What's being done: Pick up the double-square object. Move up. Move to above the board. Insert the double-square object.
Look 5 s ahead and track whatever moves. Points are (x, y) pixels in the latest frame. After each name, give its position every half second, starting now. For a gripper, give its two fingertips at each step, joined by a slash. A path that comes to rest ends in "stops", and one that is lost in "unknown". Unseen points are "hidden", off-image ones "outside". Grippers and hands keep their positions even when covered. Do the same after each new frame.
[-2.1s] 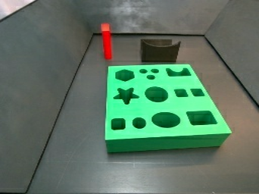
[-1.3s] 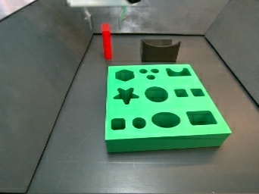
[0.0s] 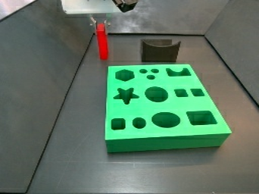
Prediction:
red double-square peg: (102, 41) (104, 41) (103, 28) (112, 11) (115, 2) (114, 1) (118, 1) (126, 1) (127, 1) (137, 1) (149, 4)
gripper: (108, 34)/(97, 35) (110, 33)/(99, 34) (109, 21)/(98, 21) outside outside outside outside outside outside outside outside

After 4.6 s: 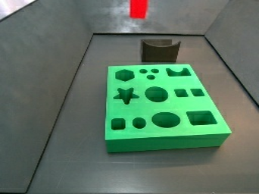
red double-square peg: (139, 2) (151, 5) (162, 8) (175, 15) (190, 21) (201, 19) (207, 30) (209, 46) (205, 56) (197, 64) (195, 74)
gripper: outside outside outside outside (207, 3)/(188, 0) (217, 2)/outside (218, 13)/(205, 9) (215, 46)/(206, 37) (209, 50)/(200, 41) (204, 59)/(196, 50) (201, 70)/(193, 60)

